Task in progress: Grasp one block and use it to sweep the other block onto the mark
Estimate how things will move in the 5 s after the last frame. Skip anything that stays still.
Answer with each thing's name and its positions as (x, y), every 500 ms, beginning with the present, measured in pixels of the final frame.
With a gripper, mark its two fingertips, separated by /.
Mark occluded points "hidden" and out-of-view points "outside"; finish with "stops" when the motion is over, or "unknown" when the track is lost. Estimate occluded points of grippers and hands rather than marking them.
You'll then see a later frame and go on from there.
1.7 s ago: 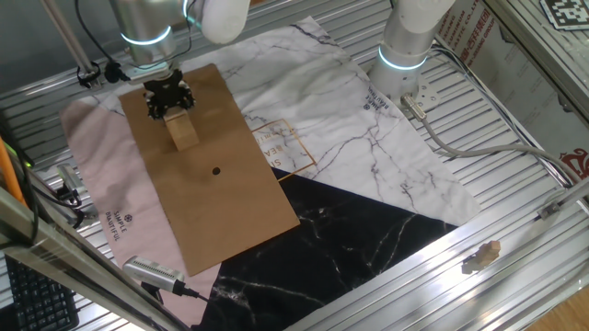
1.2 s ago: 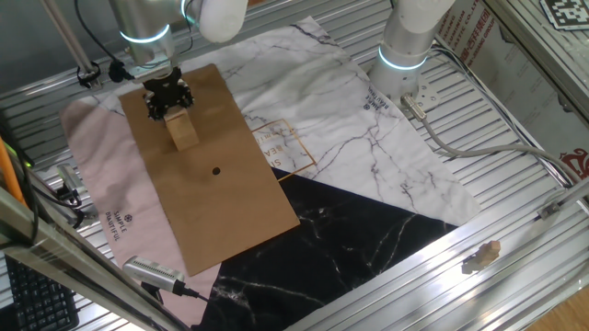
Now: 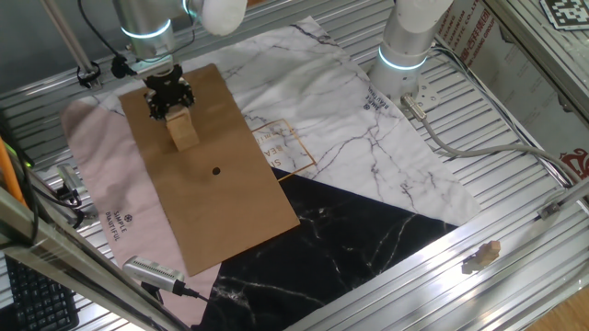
wooden block: (178, 113) (177, 114) (176, 115) (174, 116) (173, 117) (172, 120) (172, 123) (174, 126) (175, 128) (176, 131) (178, 134)
wooden block: (183, 132) (183, 132) (183, 132) (183, 132) (183, 133) (184, 135) (186, 139) (187, 141) (188, 144) (189, 147) (191, 150)
gripper: (187, 116)/(168, 125) (186, 117)/(167, 125) (186, 117)/(167, 125) (185, 117)/(166, 125) (183, 117)/(165, 126) (182, 120)/(163, 128) (182, 123)/(163, 132) (182, 127)/(163, 135) (185, 129)/(165, 137) (188, 132)/(168, 141) (188, 134)/(169, 143)

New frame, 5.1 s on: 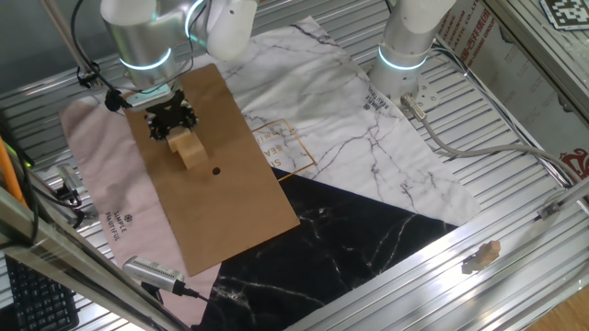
wooden block: (179, 135) (179, 137) (179, 139) (179, 141) (181, 142) (183, 143) (186, 143) (187, 143) (189, 143) (191, 143) (194, 144)
wooden block: (191, 151) (192, 152) (193, 153) (193, 154) (194, 156) (195, 157) (196, 158) stops
gripper: (188, 135)/(169, 143) (189, 138)/(169, 148) (188, 139)/(169, 149) (188, 140)/(169, 150) (189, 142)/(171, 152) (192, 143)/(173, 153) (194, 142)/(175, 153) (196, 142)/(177, 152) (197, 142)/(178, 152) (201, 144)/(182, 153) (203, 144)/(184, 153)

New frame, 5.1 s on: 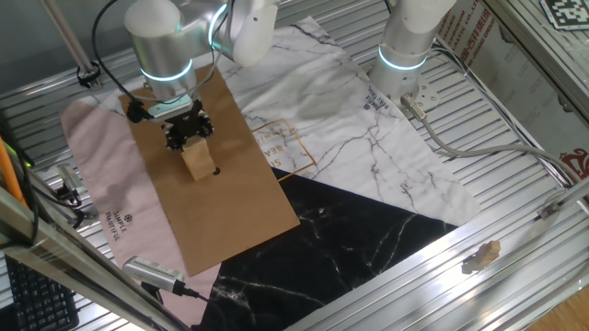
wooden block: (194, 144) (195, 145) (197, 147) (198, 148) (197, 145) (185, 145) (172, 146) (164, 149) (158, 153) (153, 159) (152, 166)
gripper: (204, 144)/(184, 153) (205, 144)/(186, 152) (207, 148)/(187, 156) (209, 148)/(189, 156) (208, 144)/(188, 152) (197, 143)/(177, 152) (181, 144)/(161, 152) (176, 145)/(156, 154) (168, 151)/(148, 160) (163, 157)/(142, 167) (164, 162)/(143, 172)

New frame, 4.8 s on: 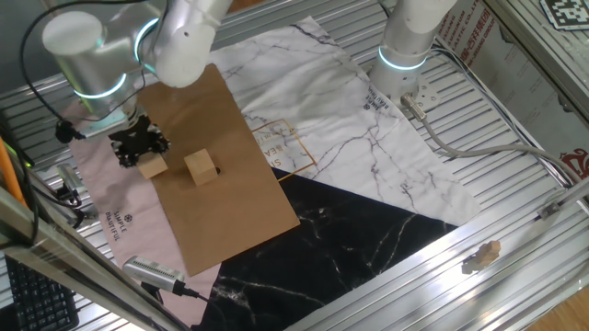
wooden block: (151, 164) (153, 169) (153, 171) (152, 176) (153, 179) (154, 181) (155, 183) stops
gripper: (163, 160)/(142, 170) (164, 164)/(143, 175) (164, 166)/(143, 177) (164, 171)/(143, 181) (166, 177)/(145, 186) (166, 177)/(145, 186) (167, 179)/(146, 188) stops

